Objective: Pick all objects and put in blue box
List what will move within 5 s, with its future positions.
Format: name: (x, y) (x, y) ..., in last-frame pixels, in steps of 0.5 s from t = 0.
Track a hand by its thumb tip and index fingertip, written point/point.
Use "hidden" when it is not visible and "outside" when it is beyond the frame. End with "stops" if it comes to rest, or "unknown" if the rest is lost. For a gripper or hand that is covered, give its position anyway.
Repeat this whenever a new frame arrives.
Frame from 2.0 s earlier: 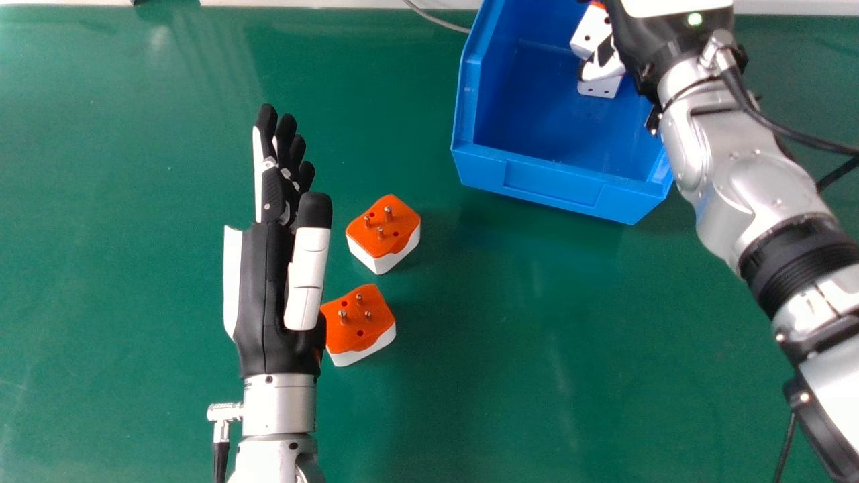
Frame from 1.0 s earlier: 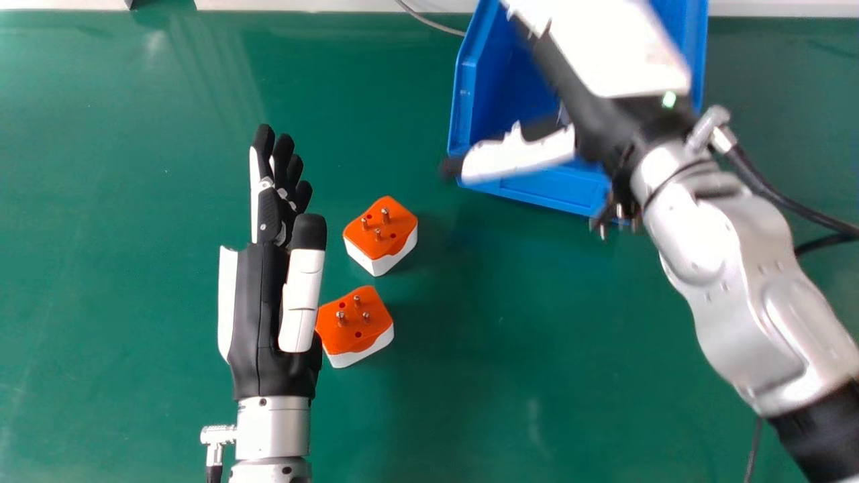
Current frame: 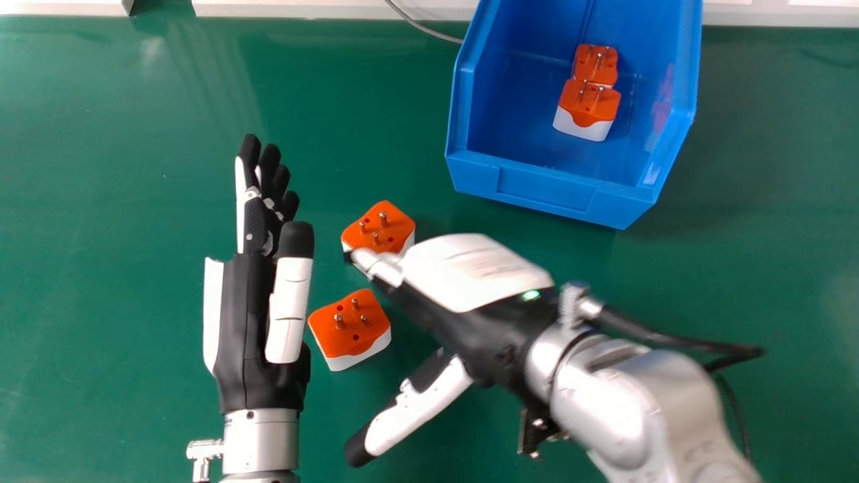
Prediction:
orange and white plug adapter: (349, 329) (348, 330) (345, 332) (348, 333) (345, 333) (344, 339) (342, 345) (349, 356) (356, 362) (362, 361) (376, 338)
left robot hand: (298, 227)/(251, 140) (266, 225)/(216, 145) (268, 219)/(220, 137) (268, 211)/(219, 125) stops
right robot hand: (352, 456)/(346, 255) (311, 449)/(297, 251) (326, 428)/(295, 247) (364, 413)/(313, 268) (380, 408)/(311, 280) (359, 412)/(300, 296) (338, 416)/(289, 311) (336, 412)/(291, 322) (338, 416)/(301, 333) (343, 415)/(306, 336) (353, 390)/(320, 310)

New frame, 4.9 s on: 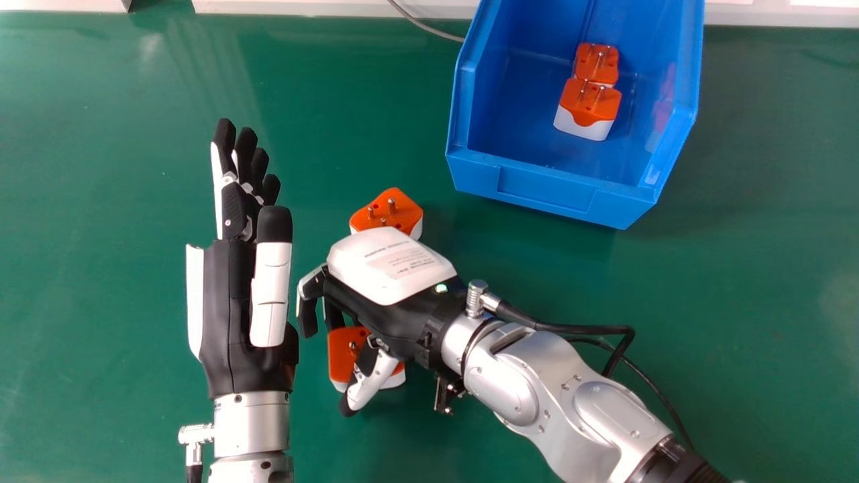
orange and white plug adapter: (587, 109) (587, 108) (588, 107) (588, 106) (590, 103) (591, 101) (591, 101) (603, 98) (604, 99) (601, 103) (599, 106)
orange and white plug adapter: (366, 357) (414, 261) (478, 148) (581, 8) (587, 26) (592, 45) (595, 58) (577, 119) (571, 125) hidden (564, 134)
left robot hand: (274, 211)/(224, 123) (278, 213)/(226, 126) (284, 213)/(229, 127) (291, 205)/(238, 119) (289, 202)/(235, 116) (287, 198)/(231, 113) (285, 199)/(230, 113) (285, 203)/(231, 117) (284, 208)/(230, 123) (278, 221)/(225, 136) (282, 224)/(229, 136)
right robot hand: (346, 411)/(310, 333) (379, 310)/(361, 221) (427, 192)/(426, 105) (518, 48)/(529, 1) (536, 67)/(543, 7) (554, 86)/(558, 13) (563, 101)/(562, 24) (554, 90)/(545, 0) (513, 99)/(525, 0) (443, 206)/(483, 35) (391, 344)/(410, 139)

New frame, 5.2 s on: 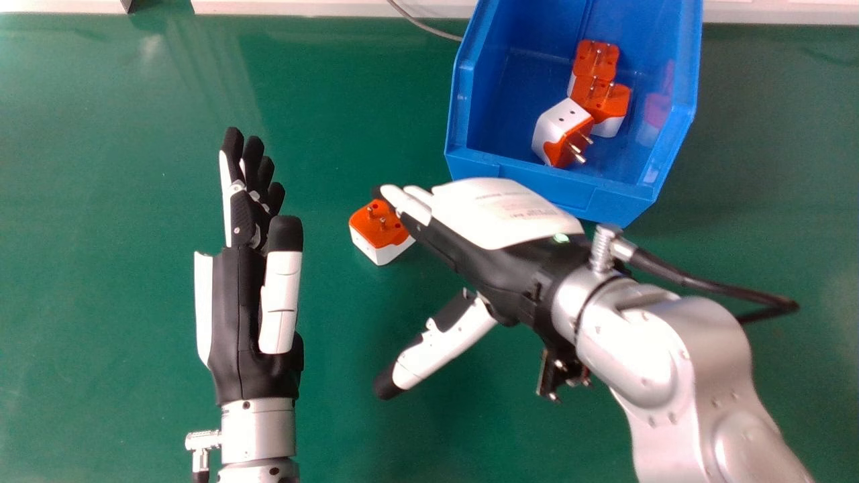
left robot hand: (286, 221)/(234, 131) (283, 211)/(231, 122) (279, 207)/(225, 119) (277, 207)/(224, 119) (275, 207)/(224, 119) (278, 207)/(228, 119) (278, 204)/(227, 117) stops
right robot hand: (380, 390)/(376, 192) (354, 321)/(338, 129) (370, 284)/(310, 110) (404, 331)/(310, 199) (420, 325)/(319, 201) (429, 291)/(317, 180) (403, 279)/(302, 166) (399, 274)/(327, 189) (409, 271)/(354, 204) (403, 267)/(352, 203) (397, 262)/(350, 202)

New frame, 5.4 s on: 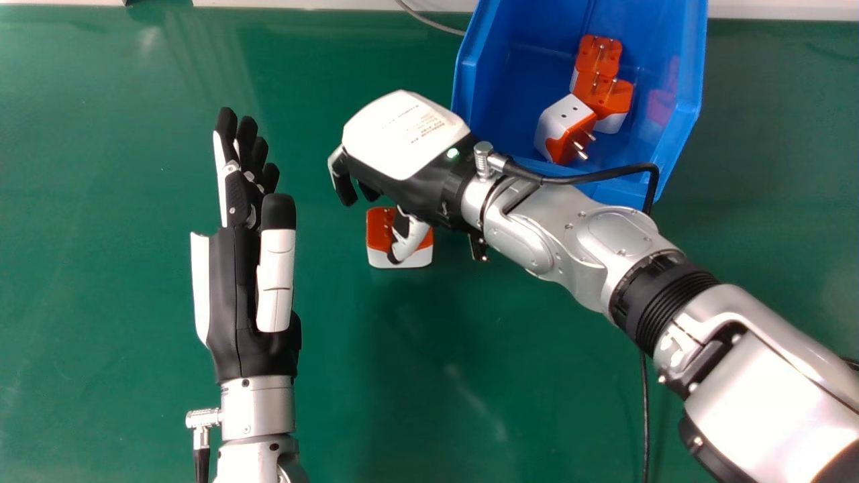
right robot hand: (392, 259)/(349, 201) (380, 217)/(346, 157) (392, 219)/(360, 161) (419, 249)/(386, 194) (439, 272)/(401, 213) (435, 283)/(401, 213) (431, 284)/(358, 140) (421, 286)/(348, 134) (437, 318)/(366, 177) (437, 324)/(367, 184) (431, 322)/(347, 181)

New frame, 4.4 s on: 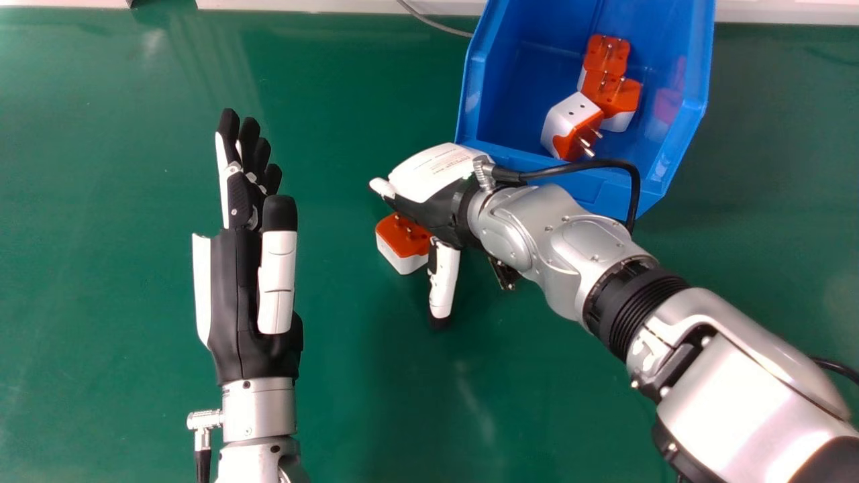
orange and white plug adapter: (411, 235) (404, 235) (406, 235) (407, 236) (409, 240) (411, 244) (413, 247) (413, 249) (402, 232) (388, 210) (382, 180)
right robot hand: (439, 325)/(372, 185) (431, 323)/(346, 177) (431, 316)/(350, 196) (431, 308)/(356, 209) (430, 299)/(366, 213) (430, 291)/(376, 218) (425, 285)/(378, 222) (419, 282)/(375, 226) (406, 263)/(364, 204) (391, 240)/(351, 175) (385, 211)/(353, 140)

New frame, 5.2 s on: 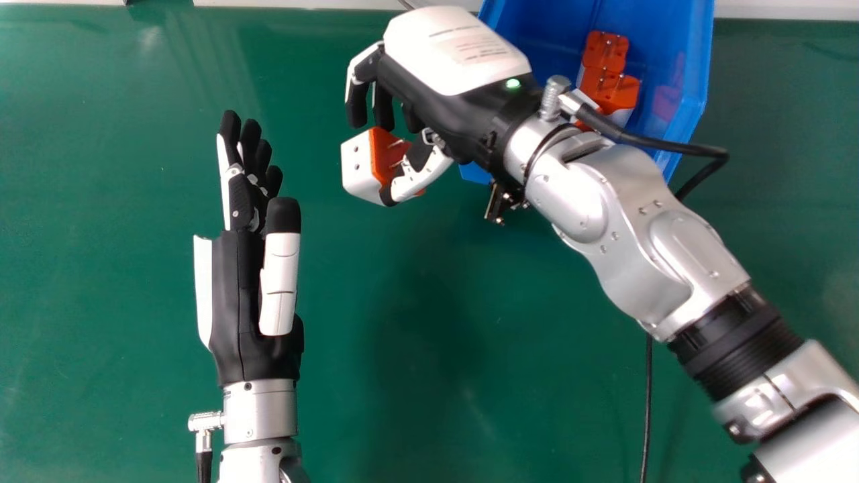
orange and white plug adapter: (570, 125) hidden (570, 123) (570, 123) (571, 123) (572, 122) (575, 122) (580, 122) stops
orange and white plug adapter: (381, 166) (411, 131) (476, 44) (518, 4) (557, 11) (595, 19) (583, 45) (558, 76) (534, 107) (532, 114) (528, 117)
left robot hand: (283, 203)/(230, 114) (287, 203)/(234, 114) (290, 204)/(238, 115) (290, 204)/(238, 115) (289, 205)/(236, 116) (289, 205)/(235, 117) (290, 205)/(236, 116) (293, 204)/(238, 114) (295, 203)/(240, 113) (295, 205)/(240, 115) (290, 220)/(235, 129)
right robot hand: (385, 199)/(357, 123) (412, 166)/(397, 79) (471, 90)/(483, 0) (505, 46)/(517, 0) (543, 48)/(550, 0) (582, 51)/(584, 0) (582, 65)/(587, 0) (574, 83)/(583, 0) (565, 101)/(578, 0) (544, 99)/(591, 0) (493, 213)/(640, 54)

